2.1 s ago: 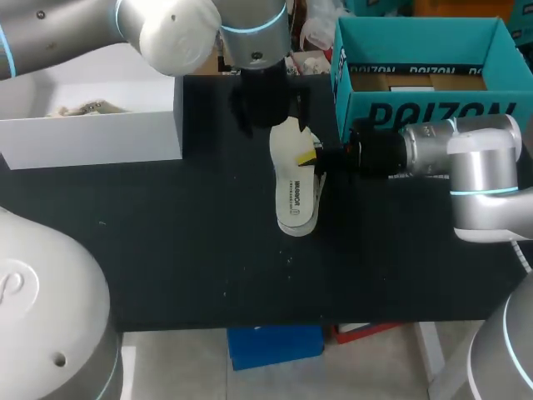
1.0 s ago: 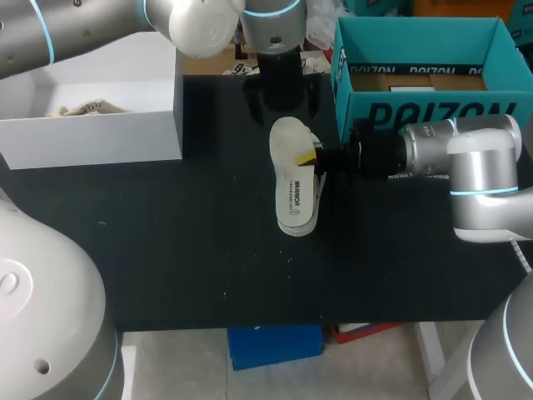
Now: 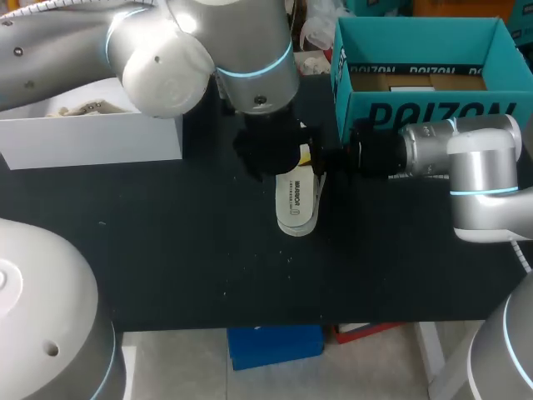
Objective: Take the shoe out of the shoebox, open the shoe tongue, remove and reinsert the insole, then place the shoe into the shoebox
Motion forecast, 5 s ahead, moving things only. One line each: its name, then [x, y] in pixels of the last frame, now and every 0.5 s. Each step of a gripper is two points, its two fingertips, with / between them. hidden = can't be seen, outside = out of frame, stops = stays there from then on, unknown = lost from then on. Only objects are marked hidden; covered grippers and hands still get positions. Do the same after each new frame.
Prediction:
robot's left gripper: [315, 172]/[268, 179] [298, 179]/[255, 189] [273, 177]/[240, 191] [263, 177]/[242, 199] [246, 174]/[244, 203] [250, 166]/[260, 192] [275, 157]/[277, 180] [286, 167]/[286, 179] [293, 170]/[292, 173] [294, 168]/[294, 171] [297, 167]/[297, 169]

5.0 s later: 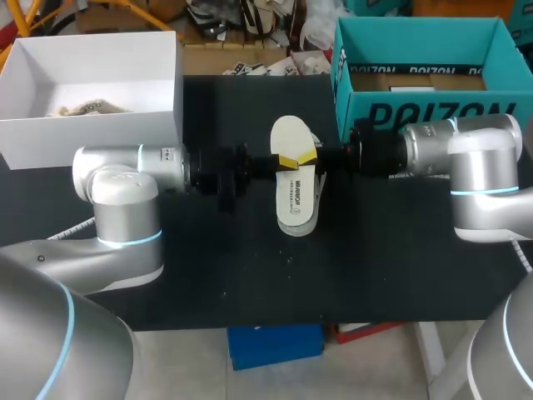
white insole with blue underside: [294, 171] [287, 186] [271, 201] [253, 216] [234, 227] [218, 230] stops
robot's left gripper: [297, 167]/[297, 169] [293, 179]/[293, 181] [272, 208]/[271, 210] [251, 218]/[250, 219] [239, 224]/[238, 226] [221, 226]/[221, 228] stops
robot's right gripper: [297, 163]/[297, 164] [304, 152]/[306, 170] [336, 152]/[345, 182] [355, 156]/[368, 187] [356, 156]/[368, 187] [355, 156]/[367, 189] [336, 159]/[348, 193] [333, 159]/[345, 193] [324, 156]/[336, 194] [299, 158]/[308, 197] [293, 159]/[302, 198]

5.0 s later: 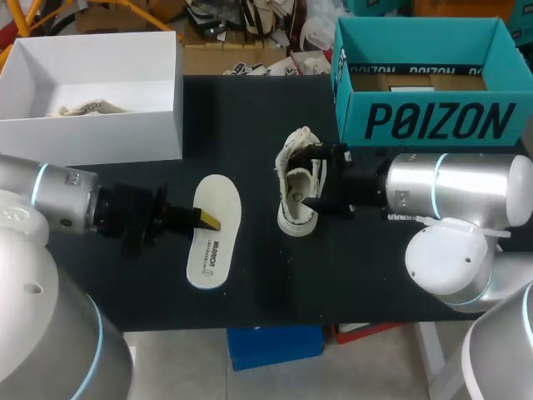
robot's right gripper: [293, 159]/[302, 198] [286, 156]/[295, 195] [281, 154]/[291, 194] [282, 155]/[291, 194] [283, 154]/[292, 193] [278, 144]/[293, 181] [280, 140]/[297, 177] [276, 146]/[293, 183] [280, 151]/[294, 183] [289, 162]/[292, 168] [285, 158]/[285, 158]

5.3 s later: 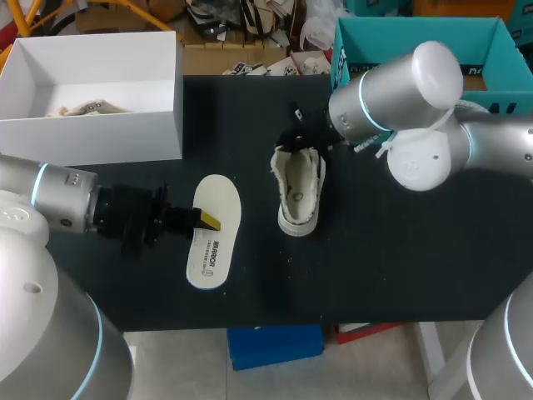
robot's right gripper: [279, 146]/[279, 147] [273, 135]/[273, 135] [268, 135]/[268, 135] [263, 144]/[263, 145] [261, 142]/[265, 147] [257, 127]/[276, 157] [270, 131]/[287, 166] [287, 134]/[302, 171] [287, 143]/[304, 177] [297, 144]/[316, 175] [307, 144]/[329, 175]

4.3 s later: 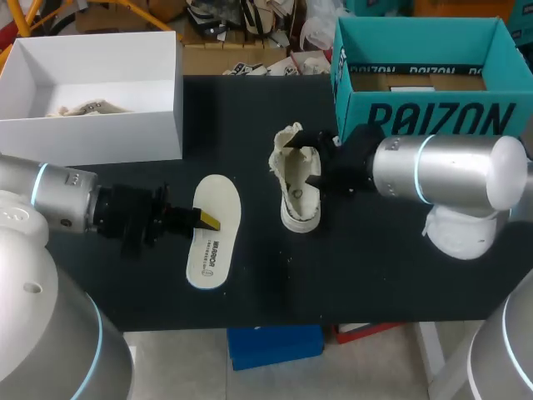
white insole with blue underside: [214, 231] [214, 231] [214, 231] [225, 227] [243, 222] [258, 217] [257, 216] [256, 214] [259, 212] [269, 209] [280, 207]
robot's left gripper: [218, 227]/[217, 229] [218, 227]/[217, 229] [218, 227]/[217, 229] [225, 223]/[224, 225] [257, 215]/[257, 218] [265, 215]/[264, 218] [259, 216]/[258, 218] [262, 213]/[260, 215] [265, 214]/[263, 216] [275, 208]/[273, 209] [288, 206]/[286, 208]
robot's right gripper: [288, 144]/[306, 177] [307, 137]/[327, 168] [316, 152]/[339, 184] [323, 154]/[348, 187] stops

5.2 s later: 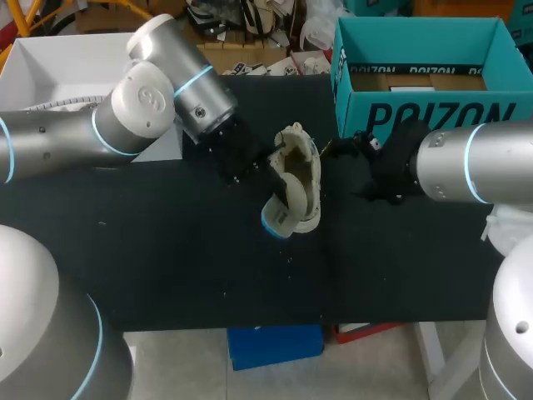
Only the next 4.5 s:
white insole with blue underside: [285, 206] [289, 201] [290, 192] [293, 200] [294, 199] [297, 193] [298, 187] [299, 182] stops
robot's left gripper: [290, 206]/[288, 208] [293, 201]/[292, 203] [293, 194]/[291, 195] [300, 189]/[293, 194] [295, 201]/[287, 205] [295, 201]/[294, 201] [297, 199]/[296, 200] [299, 189]/[298, 190] [302, 185]/[294, 191] [304, 196]/[291, 205]

